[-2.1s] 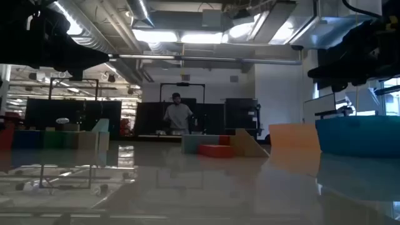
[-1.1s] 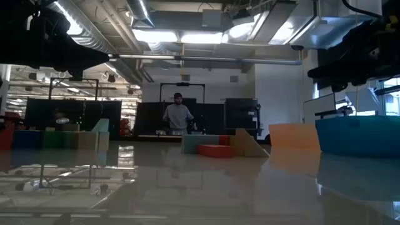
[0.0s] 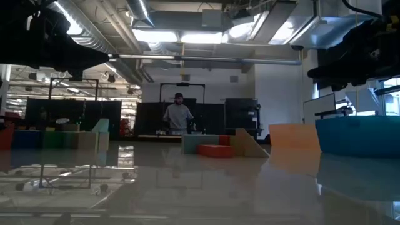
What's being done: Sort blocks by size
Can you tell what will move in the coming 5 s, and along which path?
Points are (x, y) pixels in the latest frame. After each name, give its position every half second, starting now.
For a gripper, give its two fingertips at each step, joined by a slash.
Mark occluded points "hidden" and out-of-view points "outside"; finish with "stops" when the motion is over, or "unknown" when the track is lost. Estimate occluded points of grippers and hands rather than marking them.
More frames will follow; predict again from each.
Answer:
robot's left gripper: (107, 59)/(106, 58) (107, 59)/(106, 58) (107, 59)/(106, 58) (108, 56)/(107, 54) (108, 40)/(107, 39) (115, 34)/(114, 32) (141, 50)/(140, 49) (150, 66)/(149, 65) (152, 61)/(151, 59) stops
robot's right gripper: (309, 78)/(309, 78) (309, 78)/(309, 78) (307, 64)/(307, 64) (304, 50)/(304, 50) (289, 49)/(289, 49) (257, 49)/(257, 49) (232, 76)/(232, 76) (238, 107)/(234, 109) (226, 113)/(234, 120) (223, 127)/(234, 133) (227, 140)/(239, 144)

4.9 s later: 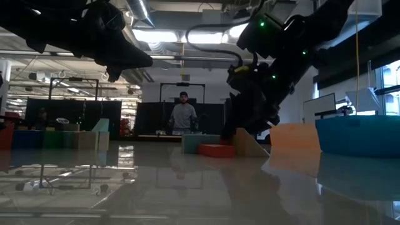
small red cube: (225, 141) (228, 141) (229, 141) (239, 121) (267, 85) (289, 99) (294, 124) hidden hidden hidden hidden
robot's right gripper: (224, 138)/(236, 142) (230, 143)/(236, 144) (231, 143)/(233, 143) (240, 120)/(242, 119) (270, 78)/(273, 77) (289, 101)/(294, 101) (290, 118)/(297, 117) (272, 105)/(279, 109) (270, 94)/(267, 98) (265, 92)/(251, 100) (260, 144)/(246, 143)

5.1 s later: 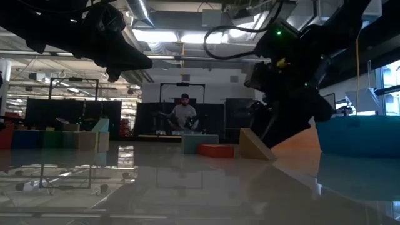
robot's left gripper: (151, 65)/(151, 64) (151, 65)/(151, 64) (152, 65)/(151, 63) (152, 64)/(152, 63) (152, 64)/(152, 63) (152, 64)/(152, 63) (152, 64)/(152, 63) (152, 64)/(152, 63) (152, 63)/(152, 62) (165, 85)/(165, 84) (170, 110)/(170, 109)
robot's right gripper: (258, 148)/(245, 147) (251, 145)/(245, 145) (255, 110)/(251, 111) (273, 94)/(273, 93) (290, 104)/(293, 103) (294, 105)/(302, 104) (262, 82)/(263, 89) (242, 61)/(237, 70) (217, 92)/(212, 98) (207, 124)/(204, 125) (207, 134)/(204, 134)

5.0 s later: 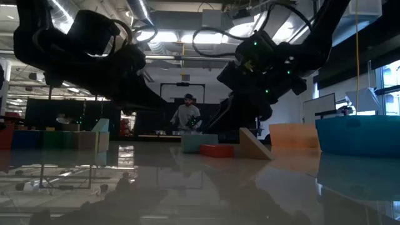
plain wooden cube: hidden (207, 142) (204, 142) (213, 127) (243, 101) (279, 97) (294, 112) (298, 124) hidden hidden hidden
robot's left gripper: (170, 110)/(170, 109) (170, 114)/(170, 113) (170, 113)/(170, 112) (169, 113)/(169, 112) (169, 114)/(169, 113) (170, 113)/(170, 112) (170, 113)/(170, 112) (170, 113)/(170, 112) (171, 110)/(171, 109) (187, 112)/(188, 108) (182, 118)/(185, 116)
robot's right gripper: (207, 134)/(204, 134) (203, 136)/(200, 136) (199, 149)/(197, 147) (203, 132)/(202, 131) (242, 96)/(244, 96) (280, 103)/(284, 102) (294, 118)/(300, 118) (296, 127)/(302, 127) (279, 107)/(286, 112) (250, 83)/(253, 90) (246, 78)/(248, 84)

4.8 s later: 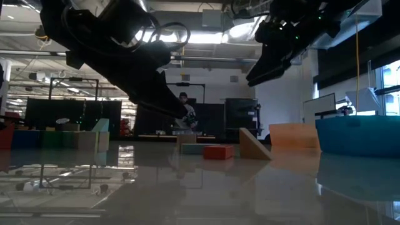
plain wooden cube: (187, 143) (189, 143) (196, 142) (196, 142) (196, 139) (197, 132) (197, 119) (196, 99) (195, 78) hidden (212, 63)
robot's left gripper: (183, 117)/(186, 114) (184, 134)/(187, 134) (188, 136)/(191, 139) (198, 127)/(197, 131) (202, 142)/(198, 144) (205, 148)/(203, 149) (207, 112)/(207, 113) (204, 73)/(206, 79) (204, 71)/(206, 76) (204, 70)/(207, 77) (179, 57)/(181, 58)
robot's right gripper: (247, 79)/(249, 85) (246, 78)/(248, 84) (246, 78)/(248, 84) (246, 78)/(248, 84) (245, 78)/(248, 84) (246, 78)/(248, 84) (238, 70)/(240, 79) (208, 68)/(212, 84) (190, 62)/(194, 81) (191, 67)/(193, 76) (207, 54)/(209, 62)

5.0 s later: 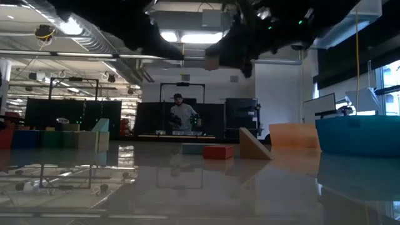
plain wooden cube: (212, 63) (268, 89) (290, 117) hidden hidden hidden hidden hidden hidden hidden hidden
plain wooden cube: (87, 141) (87, 141) (87, 141) (87, 141) (87, 141) (87, 141) (87, 141) (97, 134) (134, 100) (159, 71) (176, 47)
robot's left gripper: (179, 57)/(181, 58) (148, 84)/(149, 84) (144, 90)/(146, 89) (135, 88)/(135, 87) (96, 103)/(88, 104) (93, 124)/(79, 131) (94, 140)/(78, 150) (95, 142)/(87, 147) (132, 107)/(128, 109) (174, 63)/(172, 63) (183, 46)/(182, 46)
robot's right gripper: (207, 54)/(209, 62) (264, 89)/(269, 90) (283, 118)/(290, 118) (270, 105)/(282, 108) (252, 85)/(257, 91) (247, 100)/(251, 104) (244, 102)/(248, 105) (244, 102)/(248, 105) (228, 82)/(232, 92) (200, 62)/(199, 85) (188, 33)/(183, 63)

